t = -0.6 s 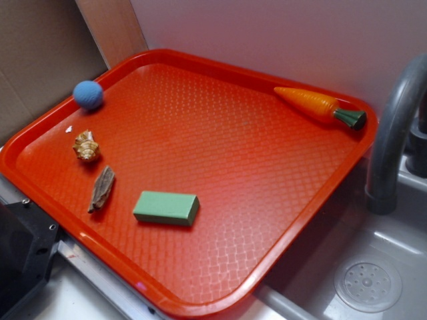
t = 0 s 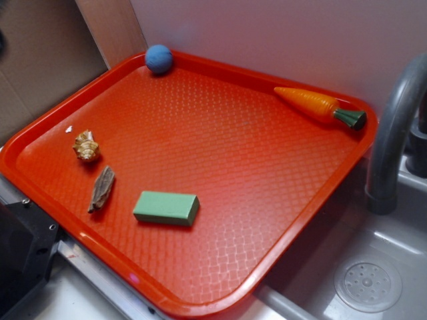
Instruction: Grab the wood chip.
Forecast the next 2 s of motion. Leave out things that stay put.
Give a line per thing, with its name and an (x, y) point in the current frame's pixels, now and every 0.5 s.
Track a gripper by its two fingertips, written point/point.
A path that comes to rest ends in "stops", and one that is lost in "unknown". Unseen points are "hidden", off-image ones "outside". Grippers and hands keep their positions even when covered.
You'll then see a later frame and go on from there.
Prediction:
brown wood chip: (101, 189) (101, 188) (99, 183) (101, 185) (94, 184)
blue ball: (159, 59) (177, 64) (176, 63) stops
robot's right gripper: outside/(36, 70) (60, 162)/(105, 163) (83, 191)/(125, 192) (100, 193)/(136, 200) (108, 190)/(129, 194)

